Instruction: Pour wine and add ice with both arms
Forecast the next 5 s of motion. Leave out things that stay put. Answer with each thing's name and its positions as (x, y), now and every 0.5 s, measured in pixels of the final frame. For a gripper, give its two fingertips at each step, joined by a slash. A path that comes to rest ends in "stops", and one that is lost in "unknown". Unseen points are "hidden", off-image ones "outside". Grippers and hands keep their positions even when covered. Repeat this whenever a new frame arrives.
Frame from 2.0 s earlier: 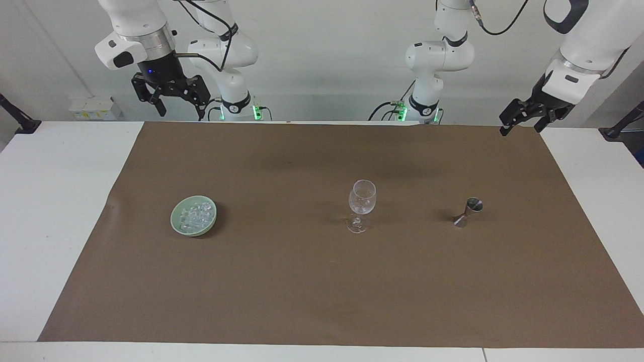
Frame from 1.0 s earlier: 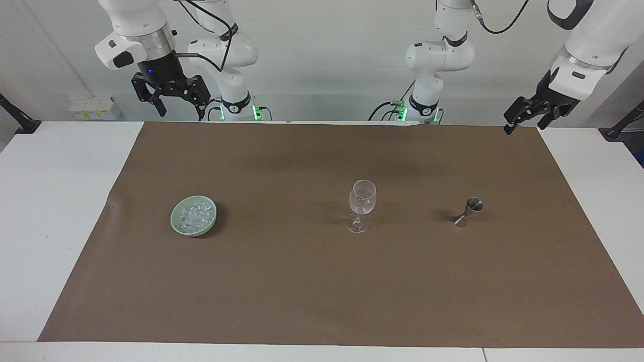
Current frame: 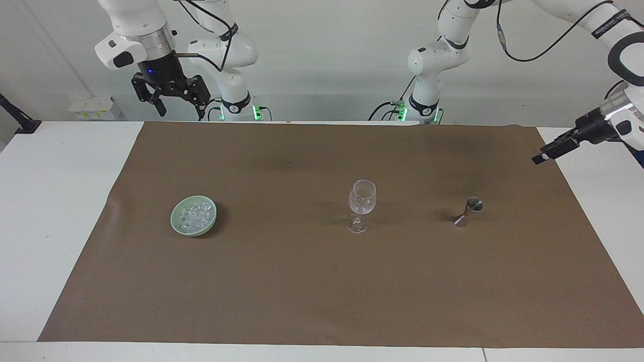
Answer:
robot's left gripper: (536, 164)/(542, 154) (526, 172)/(527, 158) (523, 173)/(522, 157) (521, 176)/(515, 159) (522, 193)/(511, 172) (508, 208)/(496, 185) (497, 218)/(486, 194) (491, 225)/(480, 201) (484, 228)/(473, 204) (480, 231)/(469, 207) (475, 232)/(465, 208)

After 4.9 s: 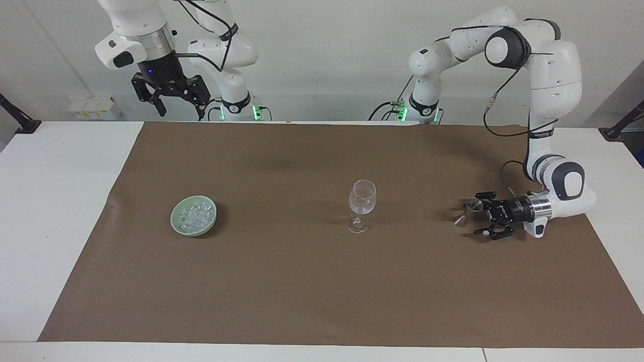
robot's left gripper: (476, 232)/(466, 208) (473, 230)/(464, 210) (471, 229)/(464, 209) (471, 227)/(464, 208) (470, 226)/(464, 210) (470, 224)/(464, 211) (468, 222)/(464, 213) (467, 220)/(465, 214) (471, 221)/(469, 216) (473, 219)/(471, 214) (468, 220)/(466, 215)

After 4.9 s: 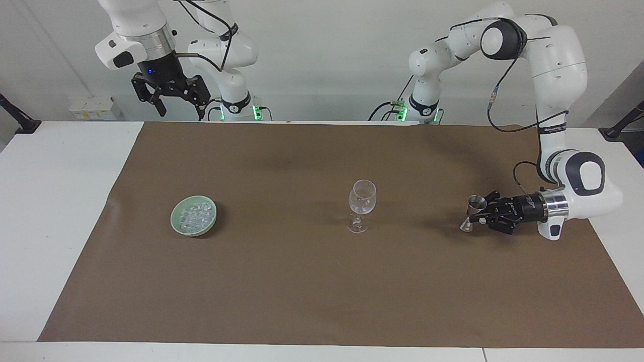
metal jigger: (472, 213) (467, 215) (463, 216) (444, 206) (430, 200) (416, 198) (404, 198) (393, 197) stops
robot's left gripper: (469, 220)/(467, 214) (465, 222)/(464, 216) (459, 222)/(457, 216) (443, 212)/(440, 206) (432, 207)/(430, 201) (415, 206)/(412, 201) (408, 205)/(405, 200) (395, 204)/(393, 200) stops

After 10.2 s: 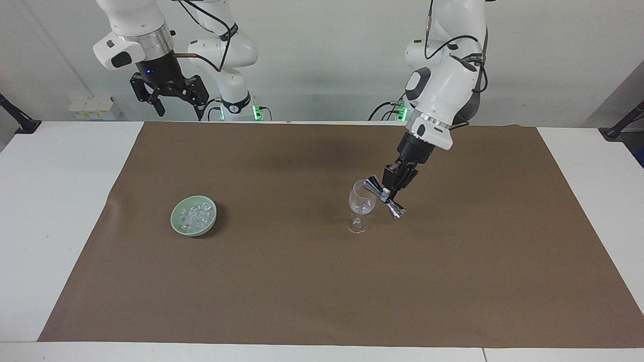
metal jigger: (384, 197) (381, 197) (382, 195) (383, 193) (398, 191) (424, 189) (451, 180) (472, 166) (480, 161) (483, 170) (481, 183)
robot's left gripper: (384, 201)/(388, 201) (380, 201)/(384, 201) (382, 198)/(386, 198) (384, 195)/(388, 196) (399, 198)/(403, 198) (434, 192)/(435, 191) (469, 177)/(468, 174) (481, 168)/(478, 165) (483, 169)/(480, 165) (484, 181)/(481, 176) (480, 192)/(477, 187)
robot's right gripper: (164, 113)/(200, 116) (163, 111)/(199, 113) (159, 114)/(195, 116) (155, 124)/(191, 126) (156, 145)/(191, 144) (154, 169)/(189, 167) (164, 198)/(197, 194) (172, 217)/(203, 212) (181, 220)/(209, 215) (182, 217)/(209, 211) (185, 216)/(204, 213)

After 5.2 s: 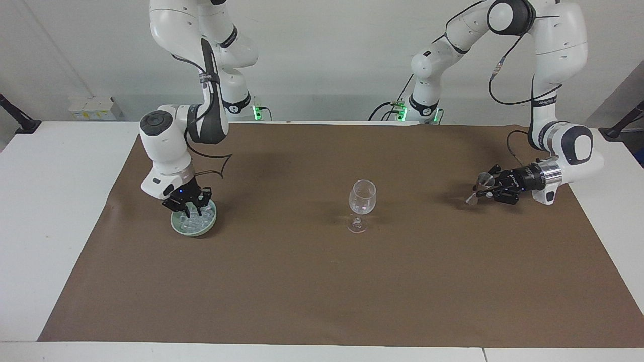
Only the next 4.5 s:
metal jigger: (479, 188) (477, 193) (476, 195) (475, 197) stops
ice cube: (194, 214) (194, 214) (195, 208) (218, 201) (272, 190) (311, 181) (321, 178) (356, 183) (363, 187) (363, 201)
robot's left gripper: (479, 195)/(476, 189) (477, 200)/(474, 194) (476, 202)/(474, 197) (475, 204)/(472, 199) (475, 206)/(472, 200) (475, 206)/(472, 201) (475, 208)/(473, 202) (475, 208)/(473, 203) (481, 214)/(472, 197) (492, 217)/(479, 194)
robot's right gripper: (188, 216)/(201, 214) (190, 215)/(197, 214) (191, 208)/(199, 206) (219, 200)/(227, 199) (273, 191)/(281, 190) (316, 179)/(324, 177) (346, 185)/(354, 184) (361, 183)/(369, 182) (361, 185)/(369, 184) (355, 185)/(373, 183)

